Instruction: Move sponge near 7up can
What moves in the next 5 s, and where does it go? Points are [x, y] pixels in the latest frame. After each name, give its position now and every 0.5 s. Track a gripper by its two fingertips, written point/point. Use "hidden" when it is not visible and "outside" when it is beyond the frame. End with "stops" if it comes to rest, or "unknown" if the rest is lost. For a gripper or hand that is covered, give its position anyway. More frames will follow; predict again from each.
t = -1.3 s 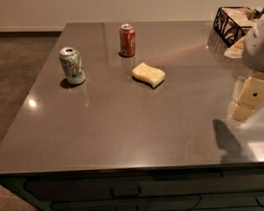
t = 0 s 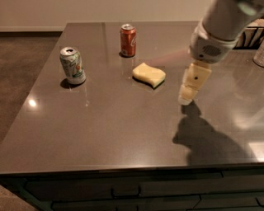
yellow sponge: [148, 75] [148, 75] [148, 75] [148, 75] [148, 75] [148, 75] [147, 76] [135, 77] [116, 83] [98, 87] [89, 88]
robot gripper: [184, 102]/[186, 78] [174, 99]/[179, 76] [163, 95]/[171, 73] [155, 93]/[165, 71] [150, 93]/[160, 71] [145, 91]/[156, 71] [143, 87]/[151, 73] [134, 86]/[139, 74] [117, 91]/[121, 80] [99, 96]/[103, 85] [90, 96]/[94, 85]

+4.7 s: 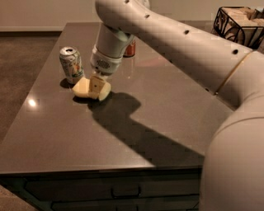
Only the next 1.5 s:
robot gripper: [93, 97]/[97, 86] [90, 97]/[93, 86] [88, 101]/[93, 84] [87, 104]/[93, 82]

